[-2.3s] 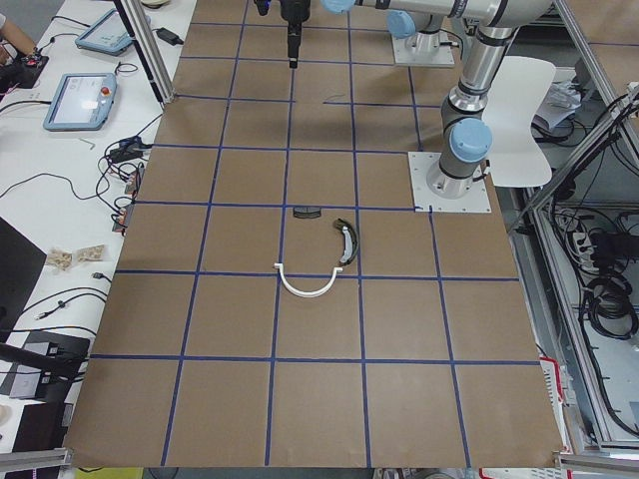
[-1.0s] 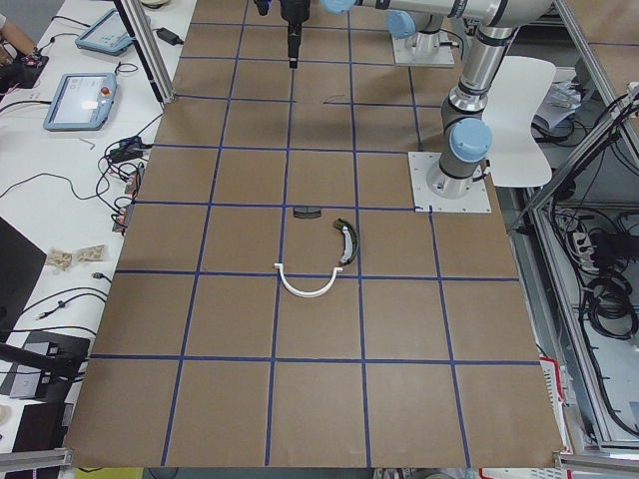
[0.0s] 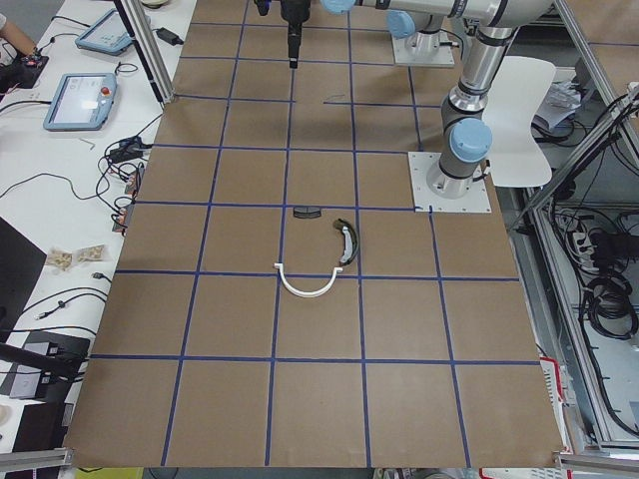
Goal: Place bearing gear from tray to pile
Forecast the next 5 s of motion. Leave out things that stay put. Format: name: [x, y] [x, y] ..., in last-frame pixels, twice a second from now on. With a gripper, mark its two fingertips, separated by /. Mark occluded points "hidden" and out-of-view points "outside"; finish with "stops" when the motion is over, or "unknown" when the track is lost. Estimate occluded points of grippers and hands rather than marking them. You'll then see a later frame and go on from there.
small black bearing gear: hidden hidden hidden [275, 29] [281, 64] [291, 87] [296, 98] [299, 106] stops
robot's left gripper: [294, 68]/[295, 51] [293, 68]/[295, 50] [293, 68]/[295, 50] [293, 68]/[295, 50] [293, 68]/[295, 50] [293, 69]/[294, 51] [293, 70]/[293, 52] [294, 70]/[295, 51] [300, 77]/[300, 57] [310, 95]/[309, 78] [312, 108]/[309, 92]
robot's right gripper: outside outside [284, 1]/outside [276, 30]/[277, 27] [283, 67]/[285, 64] [293, 92]/[295, 89] [303, 104]/[305, 100] [303, 107]/[307, 99] [288, 83]/[295, 71] [288, 32]/[294, 22] [294, 2]/outside

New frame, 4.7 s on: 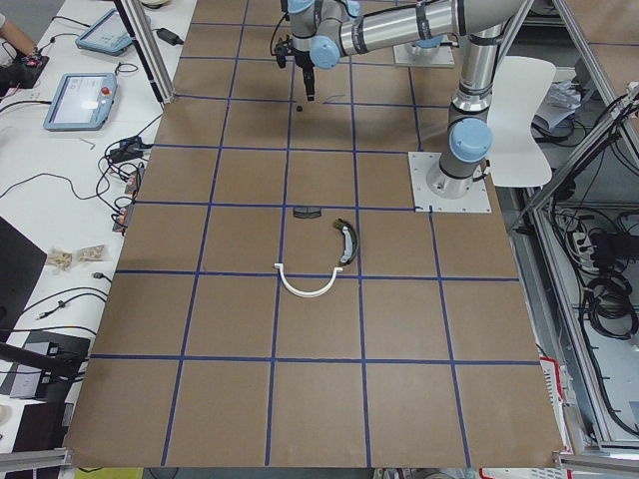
small black bearing gear: [300, 108] [300, 108] [300, 108] [300, 108] [300, 108] [300, 108] [294, 127] [288, 153] [292, 179] [299, 207] [305, 232]
robot's left gripper: [311, 102]/[309, 85] [310, 110]/[307, 94] [305, 115]/[302, 99] [302, 117]/[300, 101] [301, 117]/[300, 104] [299, 113]/[299, 108] [293, 116]/[293, 111] [287, 152]/[286, 146] [291, 193]/[292, 186] [300, 226]/[302, 218] [303, 234]/[306, 223]
robot's right gripper: [291, 20]/[295, 10] outside outside outside outside outside outside outside outside outside outside

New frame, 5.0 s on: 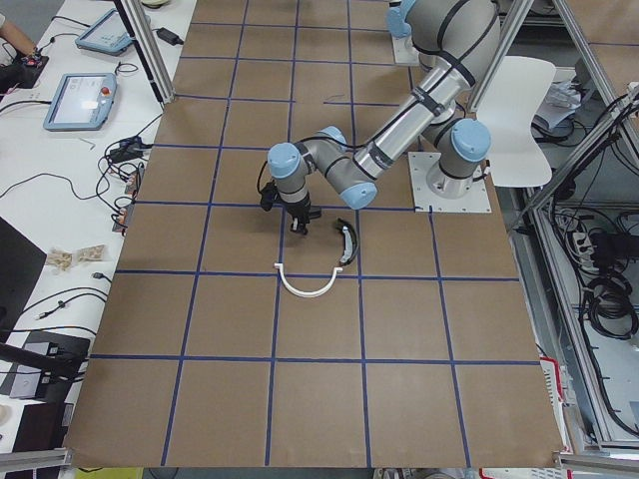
small black bearing gear: hidden hidden [283, 27] [295, 64] [305, 91] [310, 104] [314, 109] stops
robot's left gripper: [304, 233]/[306, 224] [295, 222]/[302, 199] [290, 177]/[293, 155] [289, 110]/[290, 92] [299, 83]/[300, 64] [301, 82]/[302, 63] [304, 86]/[304, 67] [309, 94]/[307, 76] [318, 110]/[316, 94] [321, 119]/[319, 104] [320, 121]/[318, 109]
robot's right gripper: outside outside [286, 35]/[288, 32] [300, 75]/[302, 73] [308, 100]/[310, 97] [312, 108]/[315, 104] [298, 94]/[307, 84] [280, 56]/[289, 47] [289, 17]/[298, 8] outside outside

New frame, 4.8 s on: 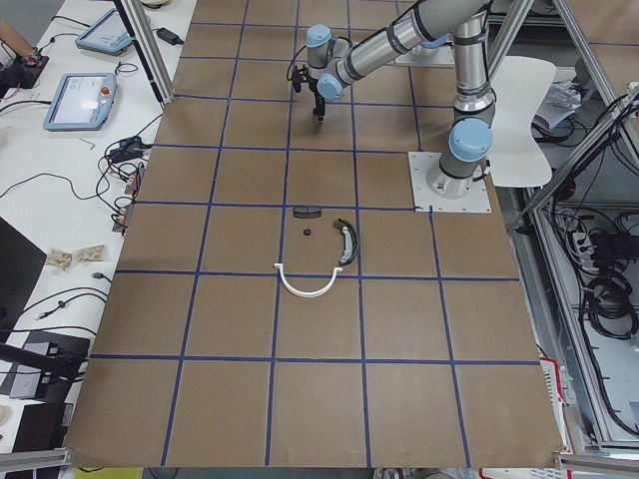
small black bearing gear: [316, 111] [316, 111] [316, 111] [314, 120] [306, 155] [298, 190] [297, 218] [299, 241] [307, 239] stops
robot's left gripper: [321, 121]/[319, 108] [317, 120]/[315, 109] [315, 118]/[314, 112] [312, 115]/[311, 109] [298, 140]/[297, 135] [299, 190]/[299, 184] [302, 232]/[303, 224] [301, 242]/[302, 234] [297, 245]/[300, 222] [292, 202]/[294, 176] [297, 127]/[296, 105]

